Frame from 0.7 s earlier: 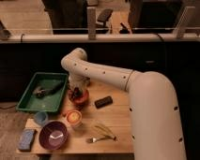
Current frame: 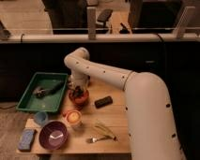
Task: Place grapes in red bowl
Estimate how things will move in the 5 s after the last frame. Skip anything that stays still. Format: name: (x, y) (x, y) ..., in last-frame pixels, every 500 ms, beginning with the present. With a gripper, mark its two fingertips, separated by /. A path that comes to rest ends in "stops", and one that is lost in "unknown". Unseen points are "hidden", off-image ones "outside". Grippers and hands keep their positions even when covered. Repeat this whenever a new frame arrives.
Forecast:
bunch of dark grapes: (78, 92) (77, 92) (78, 93) (80, 94) stops
robot's right gripper: (79, 92)/(78, 91) (81, 93)/(76, 91) (86, 94)/(71, 89) (88, 94)/(70, 88) stops

